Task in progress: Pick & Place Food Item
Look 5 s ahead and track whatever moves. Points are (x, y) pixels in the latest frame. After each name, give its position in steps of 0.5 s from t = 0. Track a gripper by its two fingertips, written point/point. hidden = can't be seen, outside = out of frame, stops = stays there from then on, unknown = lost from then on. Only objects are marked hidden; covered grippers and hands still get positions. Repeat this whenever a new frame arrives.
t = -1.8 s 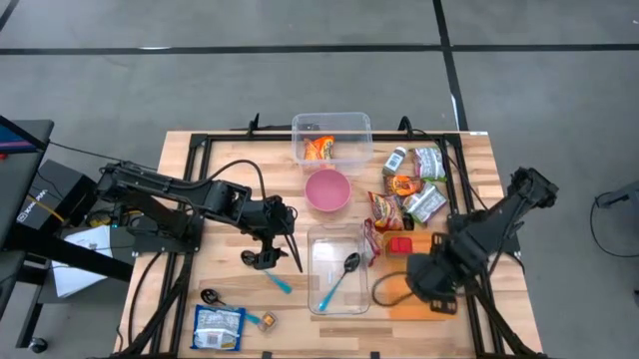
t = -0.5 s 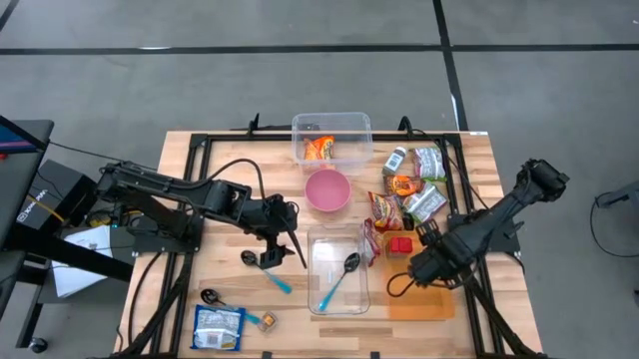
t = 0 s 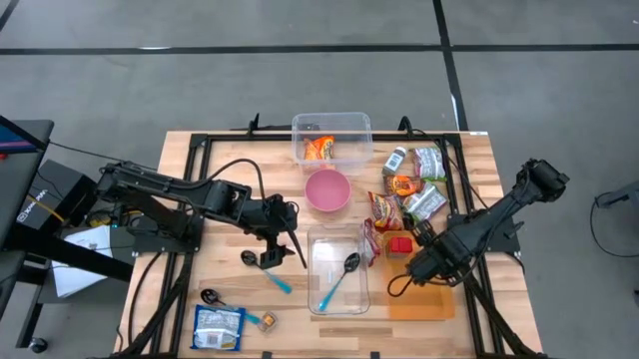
robot's left gripper: (293, 229)/(294, 252) (294, 228)/(295, 252) (295, 228)/(296, 251) (295, 228)/(296, 251) (295, 228)/(296, 251) (295, 228)/(296, 251) (295, 228)/(296, 251) (295, 228)/(296, 251) (303, 228)/(304, 251) (314, 226)/(315, 250) (308, 228)/(309, 252)
robot's right gripper: (437, 262)/(426, 246) (437, 259)/(425, 244) (437, 257)/(424, 243) (432, 255)/(419, 240) (432, 255)/(419, 239) (432, 256)/(418, 236) (425, 254)/(413, 232) (416, 258)/(412, 234) (393, 232)/(401, 212) (392, 226)/(402, 207) (392, 224)/(401, 205)

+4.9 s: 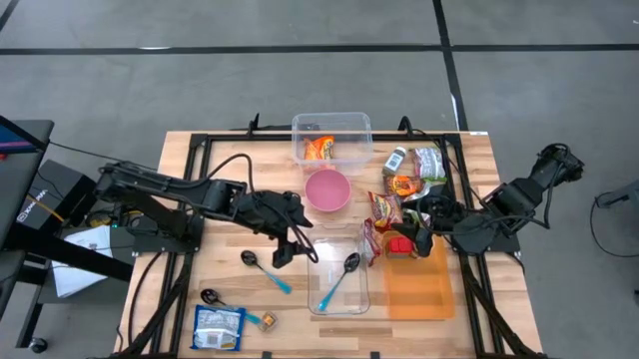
robot's left gripper: (312, 227)/(313, 251) (295, 238)/(294, 261) (275, 242)/(286, 258) (252, 243)/(272, 249) (237, 258)/(259, 255) (252, 272)/(272, 265) (249, 273)/(268, 265) (250, 267)/(266, 258) (254, 258)/(263, 253) (258, 251)/(261, 249) (266, 249)/(266, 249)

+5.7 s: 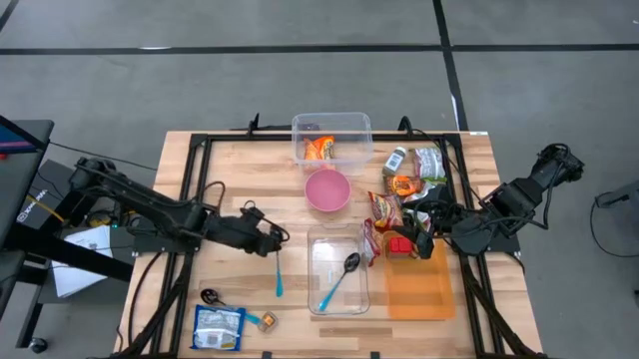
black spoon with blue handle: (278, 262) (294, 258) (311, 253) (326, 255) (337, 264) (337, 269) (337, 271) stops
robot's left gripper: (281, 247)/(281, 247) (295, 243)/(295, 243) (313, 231)/(313, 231) (341, 248)/(341, 248) (345, 260)/(345, 260) (346, 259)/(346, 259) (345, 262)/(345, 263) (346, 262)/(347, 263) (347, 260)/(349, 264) (359, 264)/(359, 268) (361, 238)/(359, 243)
robot's right gripper: (393, 227)/(402, 206) (393, 226)/(402, 207) (391, 220)/(402, 202) (391, 219)/(402, 201) (391, 219)/(402, 201) (391, 219)/(402, 201) (391, 219)/(402, 201) (391, 219)/(402, 201) (391, 219)/(402, 201) (391, 219)/(402, 201) (393, 207)/(408, 193)

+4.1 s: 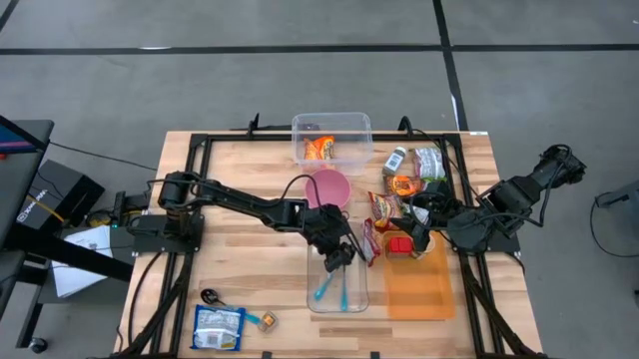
robot's left gripper: (348, 260)/(349, 264) (361, 263)/(361, 267) (355, 224)/(353, 230) (306, 172)/(306, 179) (294, 178)/(294, 185) (293, 187)/(292, 194) stops
robot's right gripper: (391, 219)/(402, 201) (391, 219)/(402, 201) (395, 201)/(411, 190) (394, 192)/(413, 186) (387, 205)/(405, 198) (380, 212)/(398, 209) (382, 210)/(394, 209) (383, 207)/(391, 207) (383, 213)/(390, 212) (384, 208)/(392, 208) (383, 213)/(390, 213)

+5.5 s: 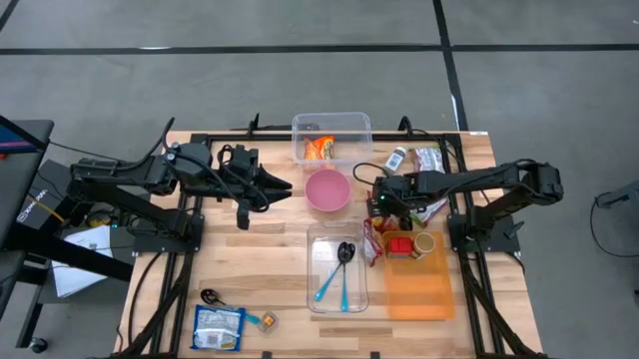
red and yellow chip bag: (383, 212) (384, 212) (386, 211) (387, 206) (387, 180) (370, 146) (352, 138) (351, 137) (350, 136) (346, 141) (347, 143)
robot's right gripper: (382, 213)/(389, 212) (382, 213)/(386, 213) (385, 212)/(385, 212) (395, 201)/(395, 201) (396, 175)/(396, 175) (372, 136)/(372, 136) (353, 128)/(353, 128) (352, 130)/(352, 130) (355, 129)/(355, 129) (352, 133)/(352, 133) (355, 136)/(355, 136)

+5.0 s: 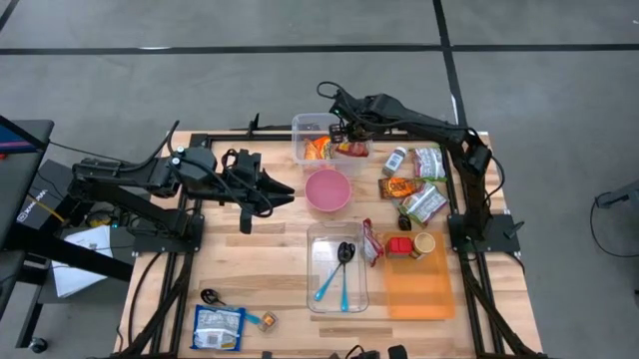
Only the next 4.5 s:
robot's right gripper: (355, 136)/(355, 136) (352, 133)/(361, 131) (365, 145)/(379, 137) (393, 165)/(406, 158) (427, 202)/(438, 201) (423, 199)/(431, 200) (424, 200)/(432, 202) (423, 198)/(430, 201) (423, 202)/(429, 204) (421, 206)/(427, 209)

